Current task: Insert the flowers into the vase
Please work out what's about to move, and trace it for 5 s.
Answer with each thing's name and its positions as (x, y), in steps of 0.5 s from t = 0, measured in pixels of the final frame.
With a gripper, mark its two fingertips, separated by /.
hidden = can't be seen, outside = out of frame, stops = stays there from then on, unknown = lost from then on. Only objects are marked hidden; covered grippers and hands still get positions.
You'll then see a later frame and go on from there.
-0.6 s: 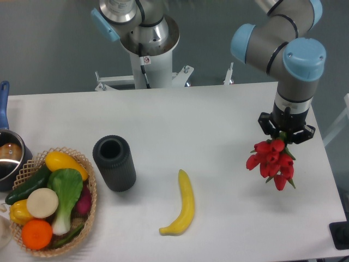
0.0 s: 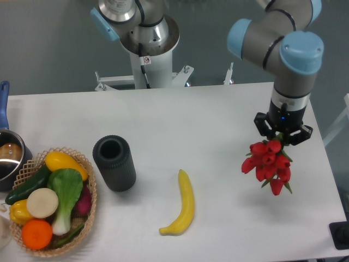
red tulip bouquet: (268, 164) (213, 155) (158, 147) (101, 134) (85, 118) (79, 112) (78, 110) (86, 119) (96, 132) (102, 142) (106, 145)
gripper: (278, 146)/(278, 146) (228, 149)/(228, 149) (174, 144)/(174, 144) (112, 134)/(112, 134) (97, 124)/(97, 124) (87, 116)/(86, 115) (84, 115)/(83, 114) (93, 119)/(92, 118) (103, 137)/(101, 135) (112, 146)/(109, 142) (127, 156)/(104, 128)

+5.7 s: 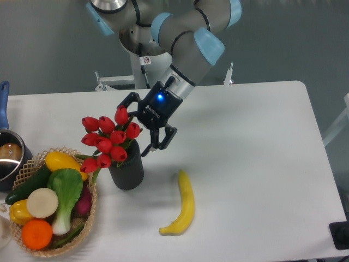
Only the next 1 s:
gripper: (141, 154)/(117, 131) (167, 145)/(140, 127) (210, 140)/(180, 128)

